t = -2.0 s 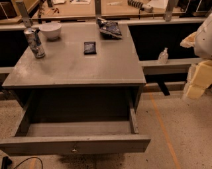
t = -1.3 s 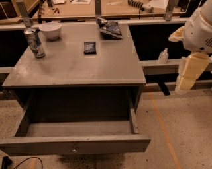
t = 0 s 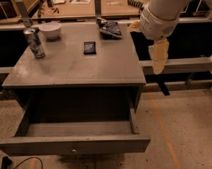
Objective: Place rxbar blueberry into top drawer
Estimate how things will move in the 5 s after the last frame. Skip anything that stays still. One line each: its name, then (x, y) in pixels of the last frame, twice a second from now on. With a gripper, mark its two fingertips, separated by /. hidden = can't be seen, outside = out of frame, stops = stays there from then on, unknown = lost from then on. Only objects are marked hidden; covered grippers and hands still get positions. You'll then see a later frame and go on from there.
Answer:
robot gripper with yellow fingers: (128, 30)/(157, 73) (121, 33)/(157, 68) (114, 36)/(157, 61) (103, 35)/(147, 55) (96, 36)/(140, 53) (93, 38)/(135, 51) (89, 40)/(130, 50) (84, 44)/(123, 49) (80, 47)/(117, 49) (78, 48)/(111, 49) (81, 49)/(106, 49)

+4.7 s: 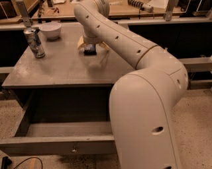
dark blue rxbar blueberry: (90, 48) (91, 48) (96, 48) (98, 47) (103, 47) (103, 48) (100, 54) (95, 64) (90, 75) (84, 91) (82, 101)
robot gripper with yellow fingers: (78, 49)/(108, 50) (82, 49)/(105, 49) (89, 49)/(102, 47) (91, 48)/(104, 47) (94, 48)/(110, 48) (95, 48)/(110, 49) (91, 53)/(107, 56) (86, 62)/(103, 66) (80, 72)/(98, 78) (74, 87)/(92, 96) (73, 98)/(90, 107)

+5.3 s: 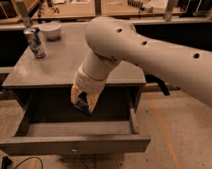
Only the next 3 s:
dark blue rxbar blueberry: (83, 105) (86, 111) (86, 117) (86, 122) (86, 128) stops
robot gripper with yellow fingers: (74, 103)/(91, 112) (77, 108)/(93, 117) (75, 107)/(95, 119) (69, 101)/(98, 119) (64, 96)/(101, 119) (77, 93)/(100, 108) (89, 89)/(99, 98)

